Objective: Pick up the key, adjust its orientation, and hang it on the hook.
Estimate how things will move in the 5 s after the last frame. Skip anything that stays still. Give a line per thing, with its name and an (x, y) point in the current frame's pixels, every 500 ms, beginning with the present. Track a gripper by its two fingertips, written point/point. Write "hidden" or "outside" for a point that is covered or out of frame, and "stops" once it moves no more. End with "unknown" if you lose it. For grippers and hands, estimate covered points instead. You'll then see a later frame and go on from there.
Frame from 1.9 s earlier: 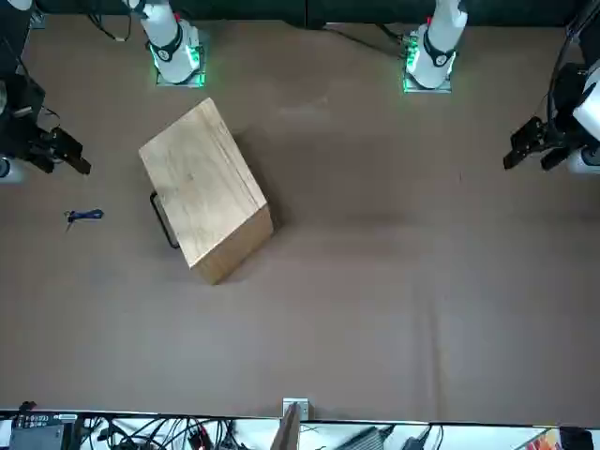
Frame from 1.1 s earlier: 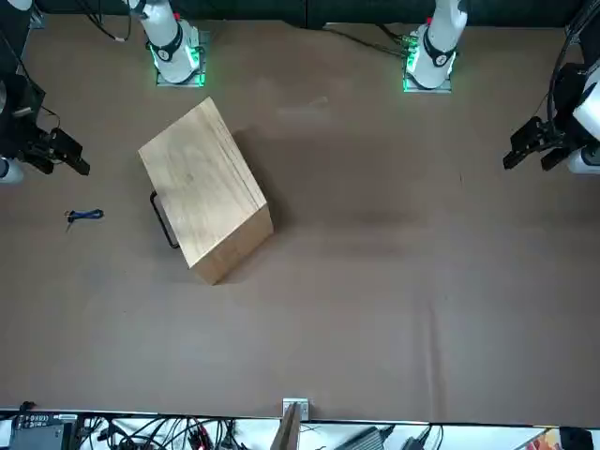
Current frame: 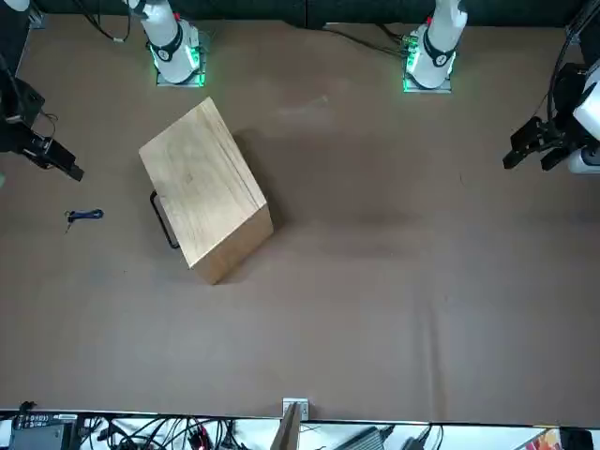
left gripper: (82, 176)/(77, 180) (63, 183)/(57, 188) (51, 191)/(45, 195) (39, 198)/(34, 203) (33, 200)/(27, 206) (35, 205)/(29, 210) (42, 208)/(36, 213) (51, 208)/(45, 213) (65, 210)/(58, 214) (77, 216)/(67, 221) (85, 220)/(74, 227)

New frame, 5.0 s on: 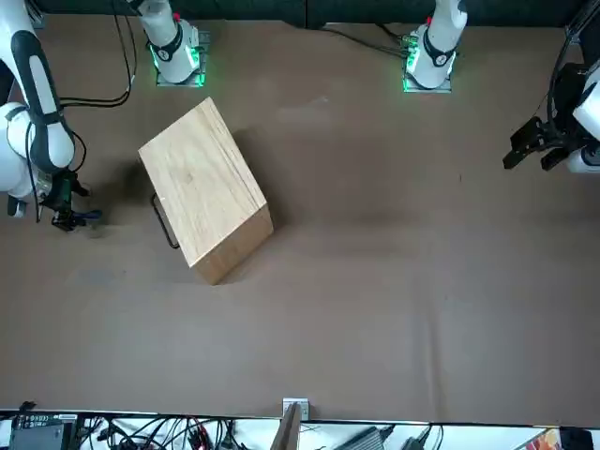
key with blue lanyard: (82, 217) (82, 217) (82, 217) (82, 217) (82, 217) (82, 216) (79, 211) (80, 212) (82, 214) (81, 220) (76, 227)
left gripper: (85, 220)/(74, 227) (91, 224)/(78, 230) (95, 226)/(81, 232) (96, 225)/(82, 230) (97, 224)/(82, 229) (96, 216)/(91, 218) (94, 208)/(89, 211) (96, 210)/(91, 213) (97, 211)/(93, 215) (96, 215)/(92, 220) (92, 218)/(88, 224)

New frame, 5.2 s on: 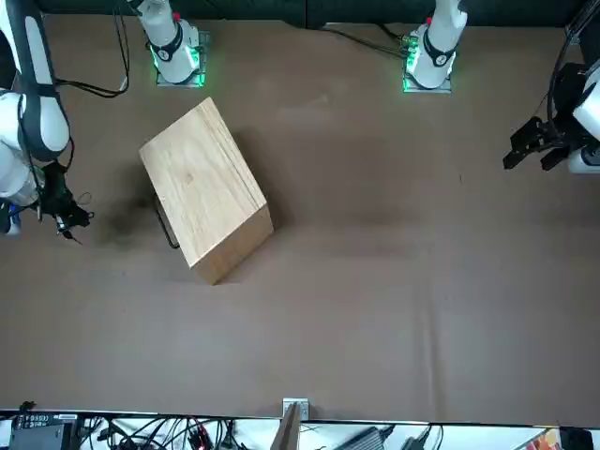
key with blue lanyard: (74, 230) (71, 237) (74, 244) (92, 252) (111, 260) (129, 265) (146, 268) (160, 269) (169, 269) (172, 267) (176, 266)
left gripper: (90, 219)/(86, 225) (88, 225)/(84, 231) (89, 230)/(86, 235) (103, 233)/(101, 239) (118, 240)/(116, 246) (131, 246)/(128, 251) (144, 249)/(140, 255) (155, 252)/(151, 259) (161, 254)/(157, 261) (164, 254)/(160, 261) (166, 254)/(163, 262)

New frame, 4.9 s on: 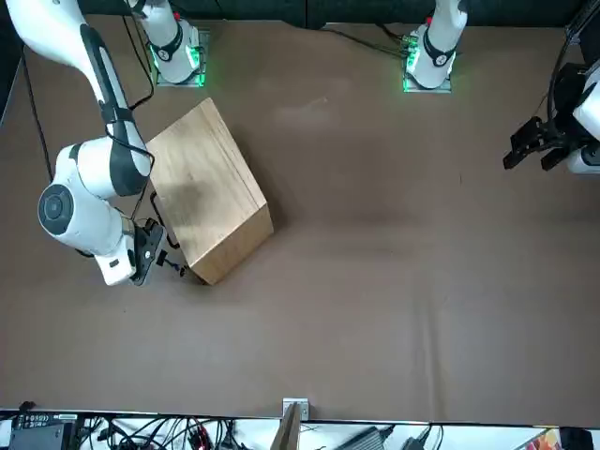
key with blue lanyard: (175, 266) (177, 266) (180, 266) (183, 268) (187, 270) (190, 272) stops
left gripper: (166, 254)/(162, 262) (168, 254)/(164, 262) (171, 253)/(167, 261) (173, 251)/(167, 263) (175, 248)/(166, 266) (175, 245)/(159, 274) (170, 245)/(154, 280) (162, 252)/(147, 287) (145, 250)/(123, 282) (121, 228)/(92, 254) (97, 201)/(61, 215)

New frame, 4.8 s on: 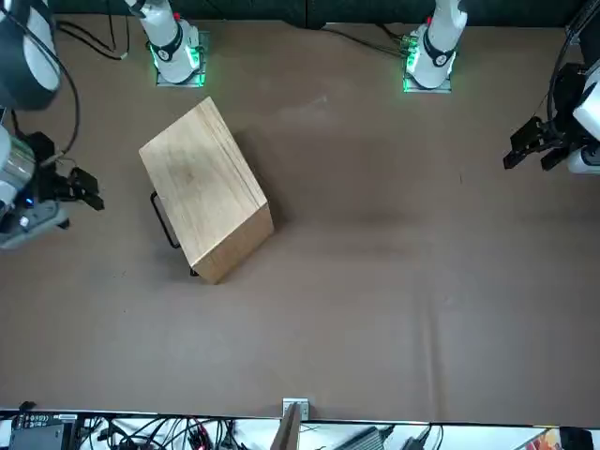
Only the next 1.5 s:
left gripper: (102, 208)/(67, 227) (87, 186)/(49, 192) (80, 175)/(40, 178) (83, 166)/(44, 165)

